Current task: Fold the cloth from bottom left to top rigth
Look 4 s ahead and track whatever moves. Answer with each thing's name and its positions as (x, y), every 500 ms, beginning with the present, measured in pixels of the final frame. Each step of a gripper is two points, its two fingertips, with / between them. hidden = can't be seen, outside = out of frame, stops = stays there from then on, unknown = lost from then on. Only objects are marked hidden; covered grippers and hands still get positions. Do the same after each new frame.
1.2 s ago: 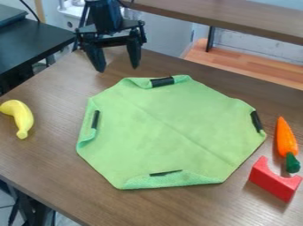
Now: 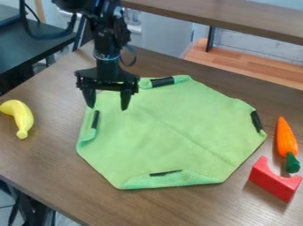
green cloth: (168, 132) (168, 132) (168, 132) (167, 133) (173, 132) (189, 128) (214, 127) (222, 125) (224, 126)
black robot gripper: (91, 108)/(124, 110) (81, 114)/(113, 118) (79, 121)/(105, 125) (91, 119)/(104, 121) (115, 112)/(121, 114) (160, 108)/(167, 109) (212, 109)/(219, 112) (236, 100)/(244, 102) (241, 111)/(256, 111)

